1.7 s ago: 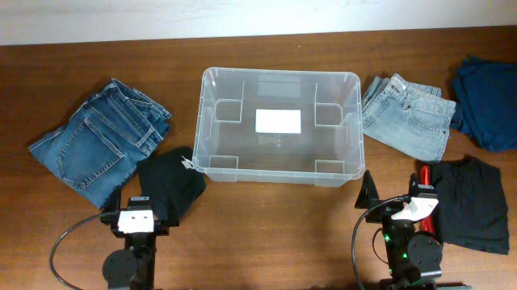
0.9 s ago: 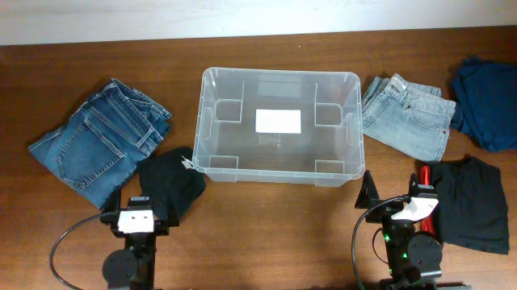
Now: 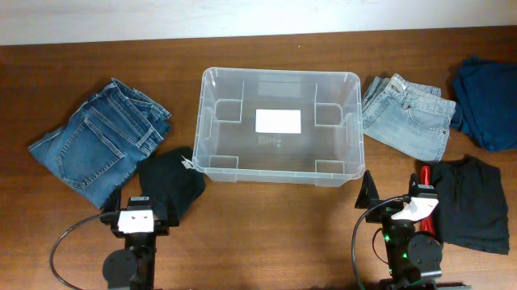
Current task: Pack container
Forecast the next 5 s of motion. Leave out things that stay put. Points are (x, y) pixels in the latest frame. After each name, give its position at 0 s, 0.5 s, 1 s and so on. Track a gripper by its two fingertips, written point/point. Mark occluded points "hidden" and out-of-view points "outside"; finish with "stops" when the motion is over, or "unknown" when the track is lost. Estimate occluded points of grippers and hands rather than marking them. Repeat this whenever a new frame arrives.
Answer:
robot's right gripper: (369, 172)/(408, 176) (369, 172)/(408, 176) (369, 172)/(408, 176) (369, 172)/(408, 176) (369, 172)/(408, 176) (369, 172)/(408, 176) (369, 172)/(408, 176) (369, 172)/(408, 176) (365, 173)/(404, 175) (345, 180)/(381, 171) (378, 157)/(423, 156)

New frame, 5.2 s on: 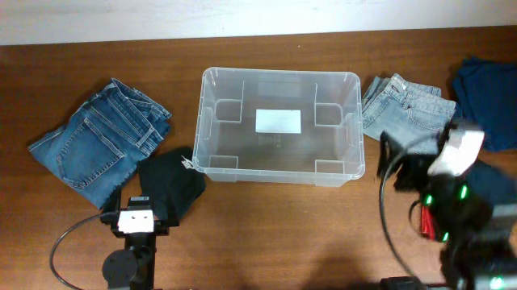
robot's right gripper: (385, 138)/(433, 141) (446, 91)/(496, 109) (451, 107)/(489, 126) (425, 127)/(454, 142) (421, 130)/(450, 144) (416, 129)/(441, 146) (416, 131)/(437, 145) (418, 133)/(433, 144) (411, 131)/(424, 141) (413, 133)/(425, 142) (411, 133)/(418, 138)

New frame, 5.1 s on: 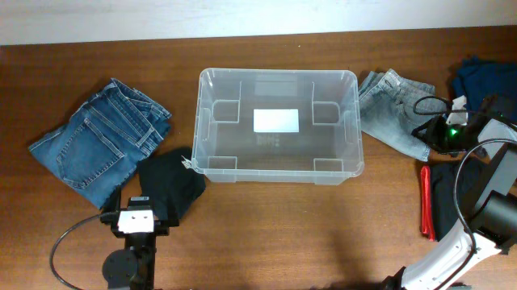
light blue folded jeans: (400, 114) (396, 112) (397, 111) (400, 111) (414, 108) (437, 93) (400, 74) (305, 93) (264, 125) (261, 128) (257, 112)
robot's right gripper: (410, 134)/(417, 138) (408, 134)/(413, 137) (408, 134)/(412, 135) (412, 135)/(412, 135) (432, 115)/(432, 115) (457, 96)/(458, 96) (413, 85)/(414, 85) (322, 109)/(322, 108) (289, 134)/(289, 134) (285, 136)/(285, 136) (277, 104)/(277, 104)

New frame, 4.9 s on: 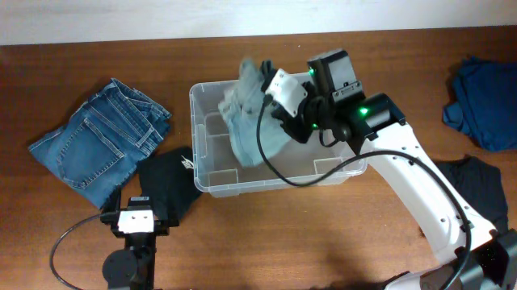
light blue folded jeans: (254, 115) (265, 98) (277, 103) (277, 107) (256, 100) (251, 96) (250, 93) (274, 71) (331, 63) (349, 70) (336, 102)
clear plastic bin: (276, 133) (276, 127) (276, 121) stops
robot's right gripper: (276, 113)/(277, 112) (292, 98)/(292, 98) (300, 97)/(301, 97) (287, 99)/(287, 99) (271, 97)/(271, 97) (270, 98)/(270, 97) (269, 93)/(269, 92) (280, 73)/(281, 73) (354, 63)/(354, 63) (342, 73)/(342, 73) (328, 109)/(329, 109)

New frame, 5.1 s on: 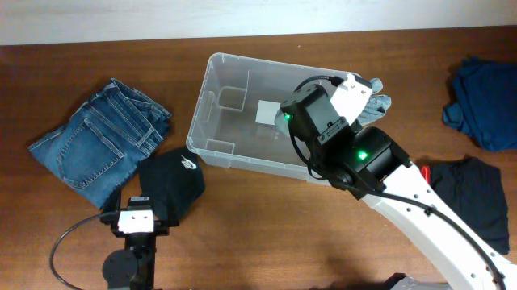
light blue folded jeans: (334, 110) (332, 110) (335, 105) (338, 99) (337, 88) (335, 69) (335, 52) (336, 48) (336, 44) (330, 51) (326, 53)
clear plastic bin: (276, 118) (276, 118) (276, 118) (277, 117) (280, 114) (284, 108) stops
robot's right gripper: (329, 115)/(329, 115) (330, 117)/(331, 117) (346, 119)/(347, 119) (344, 102)/(344, 102) (353, 89)/(353, 89) (348, 78)/(348, 78) (345, 55)/(346, 55) (346, 35)/(347, 36) (345, 42)/(346, 42) (335, 51)/(336, 51) (332, 54)/(332, 54)

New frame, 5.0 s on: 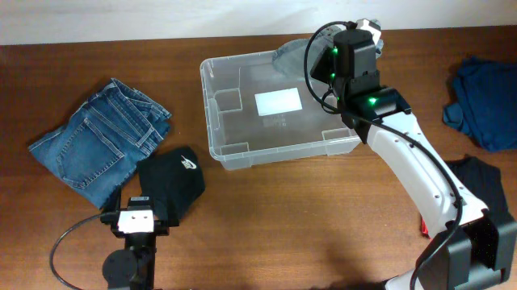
light blue folded jeans: (326, 53) (327, 56) (327, 56) (319, 72) (314, 107) (309, 109) stops
robot's right gripper: (332, 54)/(332, 54) (332, 60)/(332, 60) (328, 60)/(333, 62) (315, 65)/(324, 68) (314, 74)/(327, 78) (323, 90)/(323, 90) (325, 114)/(325, 114) (332, 123)/(332, 123) (329, 125)/(330, 125) (335, 88)/(335, 87) (330, 116)/(330, 116)

